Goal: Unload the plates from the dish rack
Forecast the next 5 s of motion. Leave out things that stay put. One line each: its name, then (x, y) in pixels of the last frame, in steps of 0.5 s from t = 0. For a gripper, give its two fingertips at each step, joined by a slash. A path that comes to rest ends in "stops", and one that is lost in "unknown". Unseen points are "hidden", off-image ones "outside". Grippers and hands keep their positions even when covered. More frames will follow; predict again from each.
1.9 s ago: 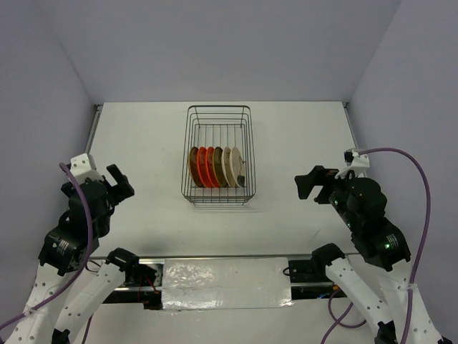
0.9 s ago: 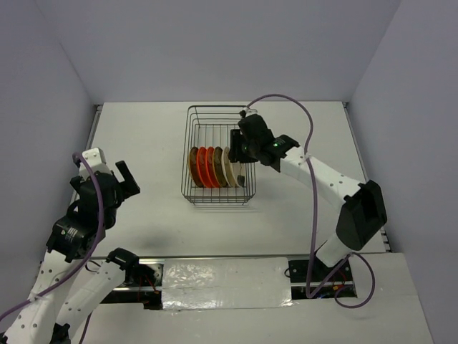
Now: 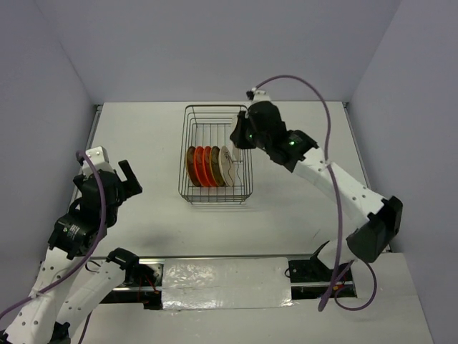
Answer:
cream plate with dark patch: (235, 138) (275, 131) (272, 133) (268, 129) stops
yellow patterned plate: (192, 166) (192, 166) (192, 166) (192, 166) (191, 166) (187, 146) (195, 139) (223, 135) (287, 150) (313, 154) (313, 153)
robot's left gripper: (106, 184)/(134, 175) (117, 168)/(145, 161) (150, 160)/(175, 157) (173, 158)/(188, 158) (182, 162)/(183, 162) (172, 146)/(174, 146) (175, 143)/(177, 143) (180, 141)/(205, 138) (182, 150)/(207, 149) (185, 153)/(203, 153) (188, 156)/(196, 156)
robot's right gripper: (232, 136)/(234, 136) (271, 116)/(273, 116) (258, 127)/(280, 128) (265, 120)/(289, 125) (260, 140)/(284, 144) (258, 139)/(281, 143) (207, 151)/(220, 147) (242, 142)/(242, 142) (317, 164)/(317, 164) (315, 156)/(325, 176) (289, 154)/(308, 167)

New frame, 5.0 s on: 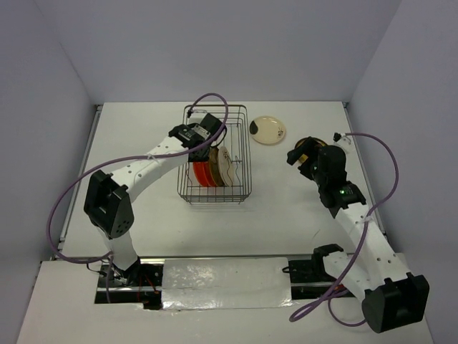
orange plate: (200, 166) (198, 164) (196, 147) (213, 148) (273, 157) (289, 180) (288, 183) stops
orange plate: (209, 166) (209, 166) (209, 166) (209, 166) (208, 166) (208, 166) (208, 166) (204, 165) (206, 143) (224, 149) (284, 153)
robot's left gripper: (187, 156)/(197, 156) (190, 158)/(192, 158) (178, 138)/(180, 138) (189, 146)/(190, 146) (185, 147)/(211, 146) (190, 156)/(212, 157) (192, 157)/(205, 158) (197, 161)/(197, 161) (187, 137)/(187, 137) (204, 147)/(204, 147) (195, 146)/(222, 145)
robot's right gripper: (290, 153)/(309, 166) (282, 159)/(303, 170) (261, 152)/(279, 156) (226, 151)/(236, 150) (280, 157)/(280, 158) (294, 181)/(303, 191) (299, 162)/(321, 175) (302, 168)/(324, 180) (273, 158)/(291, 163) (239, 154)/(246, 153) (293, 158)/(293, 158)

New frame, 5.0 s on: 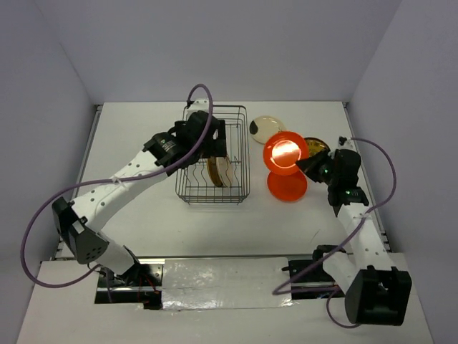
orange plate: (286, 153) (290, 179) (288, 182) stops
yellow patterned plate: (215, 167) (215, 167) (215, 167) (214, 166) (209, 147) (218, 140) (253, 133) (312, 148) stops
robot's left gripper: (195, 146)/(222, 146) (197, 153)/(219, 154) (198, 154)/(211, 155) (204, 158)/(205, 158) (197, 141)/(198, 141) (185, 138)/(186, 138) (200, 135)/(225, 137) (194, 144)/(221, 145) (197, 148)/(223, 150) (202, 155)/(225, 158) (216, 157)/(217, 157)
robot's right gripper: (297, 162)/(297, 162) (297, 179)/(311, 190) (295, 173)/(318, 183) (296, 172)/(319, 181) (288, 167)/(311, 174) (249, 154)/(260, 153) (248, 146)/(248, 146) (320, 158)/(320, 159) (320, 146)/(331, 164) (295, 140)/(315, 152) (304, 147)/(327, 158)

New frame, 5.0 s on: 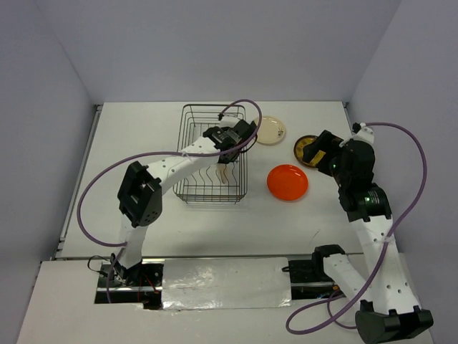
cream plate with dark patch: (223, 163) (216, 143) (235, 147) (252, 137) (274, 119) (266, 125) stops
robot's left gripper: (215, 157)/(216, 157) (203, 138)/(204, 138) (221, 145)/(222, 145) (204, 140)/(228, 135) (166, 162)/(192, 159) (153, 178)/(180, 177) (142, 176)/(169, 173) (122, 165)/(151, 158) (120, 181)/(148, 175) (119, 182)/(146, 174) (114, 184)/(142, 176)
robot's right gripper: (305, 147)/(328, 158) (281, 150)/(300, 156) (250, 148)/(258, 149) (273, 138)/(273, 138) (290, 123)/(290, 124) (270, 118)/(282, 128) (289, 128)/(312, 136) (318, 153)/(348, 158) (324, 179)/(354, 183) (323, 180)/(353, 184) (321, 180)/(350, 183)

